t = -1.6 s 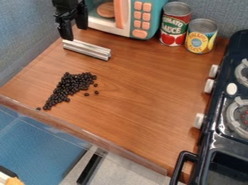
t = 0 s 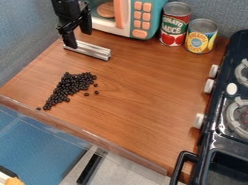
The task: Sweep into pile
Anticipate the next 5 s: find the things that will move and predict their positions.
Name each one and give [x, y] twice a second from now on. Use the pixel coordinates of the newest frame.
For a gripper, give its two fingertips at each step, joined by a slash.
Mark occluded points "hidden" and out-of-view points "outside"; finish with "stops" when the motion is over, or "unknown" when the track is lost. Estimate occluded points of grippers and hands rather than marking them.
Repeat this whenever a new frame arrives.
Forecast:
silver metal bar: [87, 50] [87, 50] [86, 49] [83, 42] [78, 29] [71, 23] [57, 38] [42, 53] [36, 62] [33, 69] [30, 75]
black robot gripper: [72, 48]/[88, 34] [77, 51]/[90, 40] [82, 55]/[93, 45] [81, 49]/[91, 40] [75, 38]/[85, 28] [68, 31]/[78, 23] [52, 44]/[64, 40] [36, 57]/[50, 58] [30, 65]/[44, 68] [26, 72]/[40, 75] [23, 78]/[37, 81]

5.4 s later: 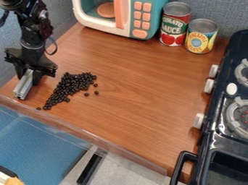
silver metal bar: [29, 78] [29, 81] [32, 84] [34, 85] [36, 85] [46, 85] [56, 82] [68, 80] [80, 80] [90, 81] [86, 84]
black beans: [71, 88] [71, 88] [71, 88] [71, 88] [71, 88] [73, 88] [77, 87] [84, 86] [95, 86] [103, 86] [103, 87]
black robot gripper: [21, 80]/[35, 84] [21, 85]/[36, 88] [25, 88]/[40, 90] [27, 89]/[42, 91] [28, 88]/[43, 91] [38, 88]/[54, 91] [48, 87]/[64, 88] [60, 85]/[75, 86] [73, 85]/[88, 86] [82, 86]/[97, 87] [78, 89]/[94, 90]

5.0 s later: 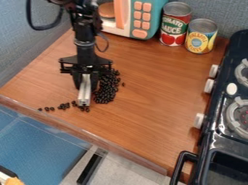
silver metal bar: [86, 84] [63, 79] [51, 76] [39, 79] [31, 84] [31, 85] [34, 86] [41, 89] [49, 92] [57, 91] [66, 89]
black robot gripper: [78, 89]/[94, 90] [55, 84]/[70, 85] [43, 81]/[59, 82] [32, 84]/[47, 86] [23, 88]/[38, 90] [23, 88]/[38, 91] [25, 89]/[41, 92] [33, 92]/[48, 95] [41, 96]/[56, 98] [49, 96]/[65, 97] [58, 94]/[74, 94]

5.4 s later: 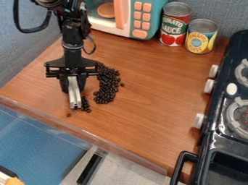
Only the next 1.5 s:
silver metal bar: [73, 87] [73, 82] [73, 77] [72, 73]
black robot gripper: [65, 92]/[81, 92] [66, 88]/[82, 87] [66, 85]/[82, 83] [66, 81]/[82, 79]

